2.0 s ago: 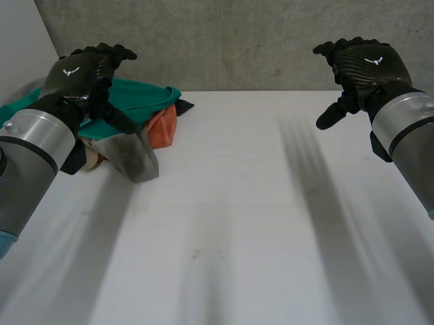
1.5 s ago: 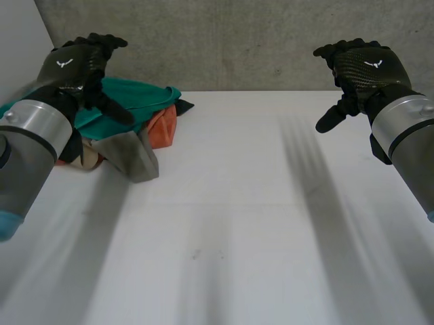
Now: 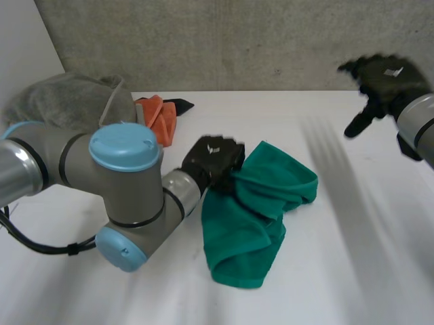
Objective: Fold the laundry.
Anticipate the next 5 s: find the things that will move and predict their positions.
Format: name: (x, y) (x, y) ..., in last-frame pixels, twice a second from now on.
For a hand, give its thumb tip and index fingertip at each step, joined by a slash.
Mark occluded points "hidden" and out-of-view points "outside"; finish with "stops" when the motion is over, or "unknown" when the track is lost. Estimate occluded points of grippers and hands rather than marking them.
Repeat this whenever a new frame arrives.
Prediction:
green towel: (250, 210) (234, 210) (261, 154) (251, 180) (241, 181) (236, 181) (236, 181) (233, 180) (233, 167) (248, 129) (277, 95)
left robot hand: (232, 190)/(240, 169) (212, 179)/(220, 157) (161, 131)/(171, 112) (168, 168)/(180, 142) (169, 194)/(184, 156) (156, 216)/(173, 169) (170, 215)/(184, 178) (149, 184)/(153, 165) (123, 149)/(130, 131) (114, 75)/(122, 53) (140, 42)/(146, 26)
right robot hand: (348, 134)/(340, 68) (298, 181)/(288, 165) (383, 112)/(363, 91) (359, 158)/(343, 141) (347, 177)/(334, 159) (339, 192)/(328, 173) (338, 194)/(328, 175) (342, 188)/(332, 168) (369, 155)/(358, 137) (433, 90)/(422, 71) outside

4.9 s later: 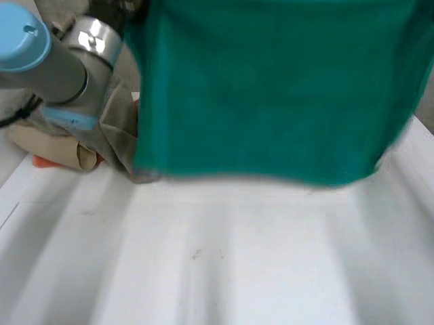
green towel: (278, 85) (272, 139) (277, 180) (278, 129) (267, 69) (277, 190) (292, 192) (281, 169) (280, 174) (278, 179) (277, 181)
gray towel: (83, 118) (83, 118) (85, 119) (89, 121) stops
left robot hand: (138, 15)/(142, 0) (150, 151)/(161, 132) (160, 198)/(172, 179) (146, 115)/(156, 105) (138, 65)/(145, 57) (146, 252)/(165, 230) (174, 181)/(184, 165) (182, 140)/(187, 125) (178, 154)/(191, 117) (175, 166)/(193, 110) (171, 171)/(189, 113)
right robot hand: outside (396, 186)/(380, 169) (403, 190)/(387, 173) (410, 194)/(393, 177) outside (433, 215)/(427, 195) (428, 182)/(412, 167) (389, 146)/(380, 130) (401, 179)/(388, 153) (400, 204)/(382, 168) (346, 195)/(320, 156)

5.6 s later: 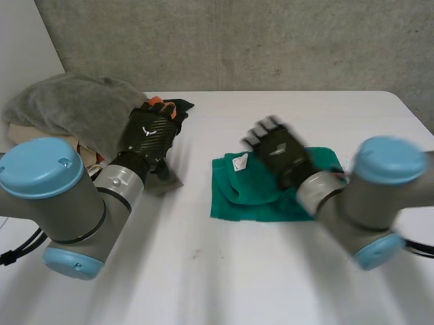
green towel: (277, 185) (271, 186) (265, 187) (261, 187) (266, 182) (271, 177) (285, 171) (338, 161) (390, 150) (421, 143) (420, 143)
gray towel: (92, 122) (92, 122) (92, 122) (92, 122) (92, 122) (92, 122) (92, 122) (92, 122) (92, 122) (112, 131) (165, 153)
left robot hand: (165, 177)/(184, 116) (195, 177)/(212, 118) (225, 177)/(240, 119) (249, 178)/(265, 120) (253, 182)/(279, 122) (256, 185)/(293, 124) (252, 182)/(295, 118) (222, 148)/(254, 81) (191, 115)/(212, 44) (182, 105)/(196, 33) (204, 129)/(219, 62)
right robot hand: (282, 186)/(246, 142) (286, 185)/(257, 137) (290, 184)/(268, 132) (293, 183)/(278, 130) (295, 181)/(283, 135) (296, 179)/(288, 141) (302, 175)/(296, 142) (325, 165)/(313, 123) (348, 154)/(330, 104) (360, 154)/(339, 97) (357, 167)/(337, 107)

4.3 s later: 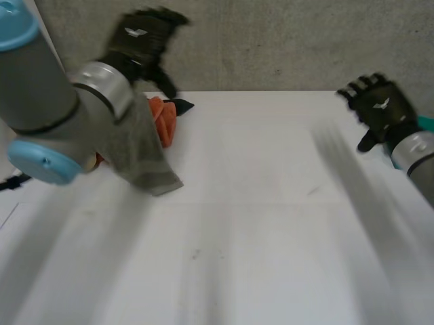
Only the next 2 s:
gray towel: (92, 122) (144, 144) (196, 166) (248, 188) (248, 188)
left robot hand: (173, 95)/(186, 22) (195, 119)/(210, 51) (217, 144)/(233, 79) (239, 168)/(256, 108) (184, 215)/(205, 173)
right robot hand: (361, 148)/(340, 93) (358, 161)/(337, 103) (355, 174)/(335, 113) (352, 188)/(333, 123) (293, 231)/(273, 171)

